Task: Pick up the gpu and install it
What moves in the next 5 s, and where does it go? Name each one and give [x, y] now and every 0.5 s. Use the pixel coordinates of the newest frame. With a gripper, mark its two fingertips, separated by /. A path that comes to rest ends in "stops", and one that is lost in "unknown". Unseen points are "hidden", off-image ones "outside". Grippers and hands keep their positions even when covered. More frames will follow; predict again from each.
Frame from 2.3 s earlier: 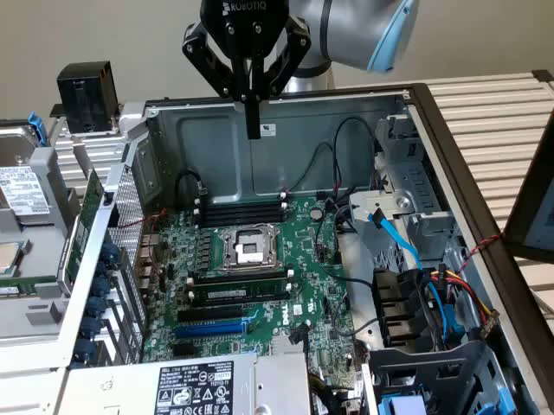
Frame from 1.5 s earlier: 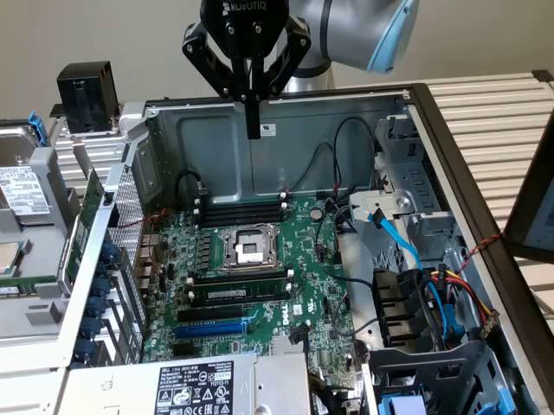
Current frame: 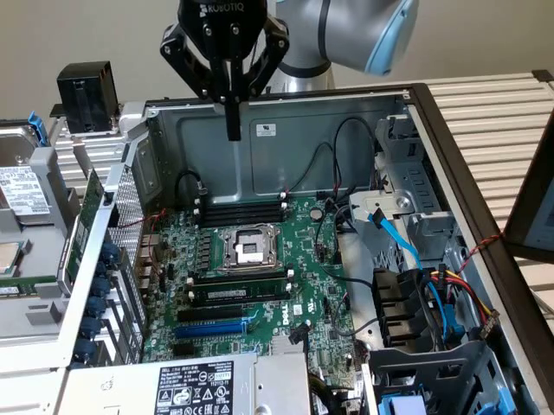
black Robotiq gripper: [231, 140]/[238, 140] [212, 141]/[218, 141] [191, 143]/[197, 143] [172, 143]/[178, 143] [158, 140]/[165, 140] [152, 130]/[158, 130] [134, 127]/[140, 126] [114, 127]/[121, 126] [94, 129]/[100, 128] [74, 132]/[81, 130] [55, 134]/[62, 132]

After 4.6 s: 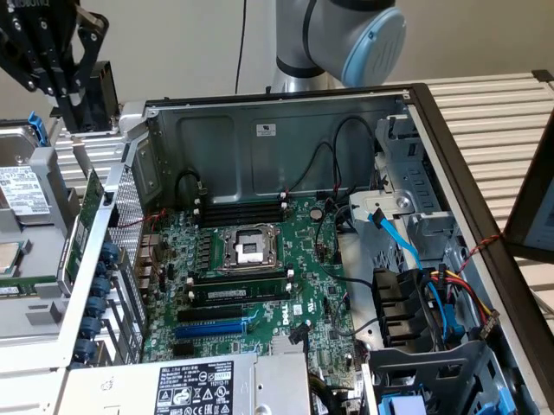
black Robotiq gripper: [70, 132]/[77, 131] [52, 134]/[59, 132] [35, 136]/[42, 133] [20, 137]/[28, 134] [12, 143]/[20, 139] [12, 144]/[19, 140] [11, 145]/[19, 141] [11, 145]/[19, 142] [11, 145]/[19, 142] [11, 146]/[19, 143] [13, 150]/[21, 147]

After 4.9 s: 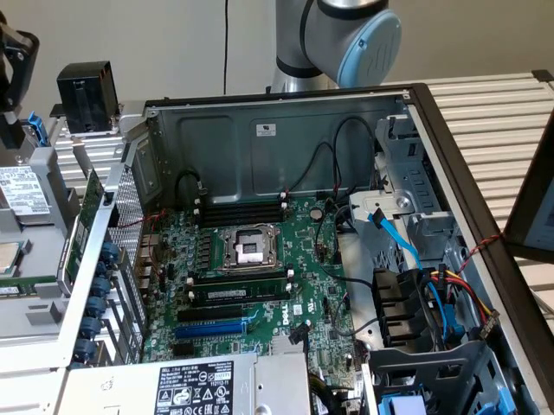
black Robotiq gripper: [12, 149]/[20, 145] [16, 157]/[23, 154] [16, 162]/[22, 158] [14, 165]/[21, 161] [16, 168]/[23, 164] [17, 170]/[25, 167] [13, 175]/[34, 172] [12, 180]/[41, 177] [15, 184]/[43, 180] [16, 185]/[45, 181] [18, 188]/[46, 183]

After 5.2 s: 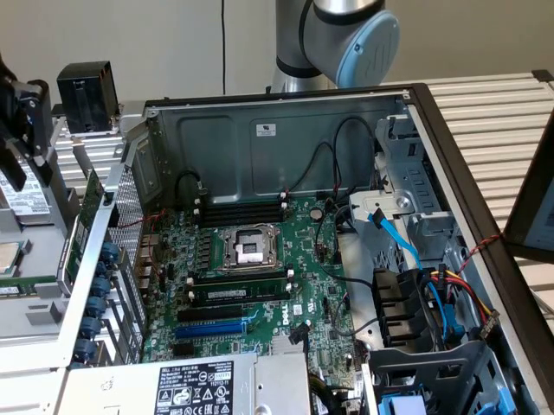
black Robotiq gripper: [19, 189]/[47, 185] [23, 198]/[51, 192] [26, 202]/[54, 196] [32, 207]/[59, 202] [38, 212]/[64, 208] [44, 218]/[70, 215] [46, 222]/[72, 219] [46, 226]/[73, 223] [48, 230]/[74, 226] [50, 233]/[77, 230] [52, 236]/[79, 233]

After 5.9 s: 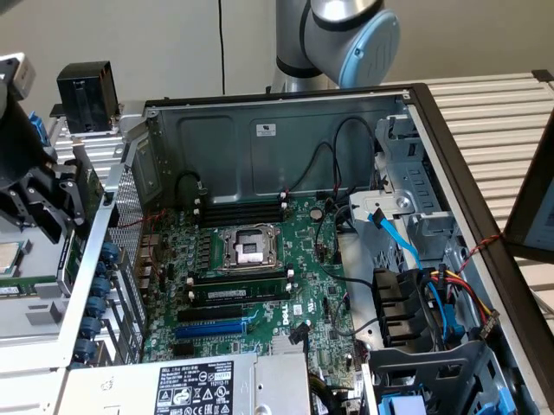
black Robotiq gripper: [56, 242]/[83, 239] [58, 243]/[84, 240] [59, 245]/[85, 242] [59, 247]/[85, 244] [59, 249]/[85, 247] [60, 252]/[85, 250] [60, 255]/[85, 252] [61, 258]/[86, 255] [62, 255]/[87, 253] stops

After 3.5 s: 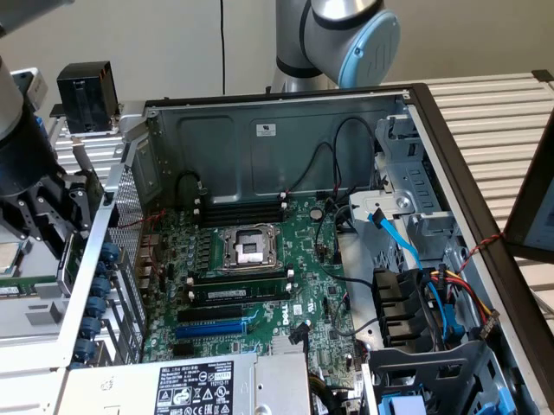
green graphics card: [80, 228] [80, 228] [80, 228] [80, 228] [80, 228] [80, 228] [80, 228] [80, 228] [78, 224] [75, 218] [72, 211]
black Robotiq gripper: [61, 258]/[86, 255] [62, 255]/[87, 253] [63, 253]/[88, 251] [65, 252]/[88, 250] [65, 253]/[89, 251] [66, 254]/[89, 252] [71, 254]/[84, 252] [72, 253]/[82, 252] [70, 248]/[82, 247] [66, 241]/[79, 239] [64, 233]/[77, 232]

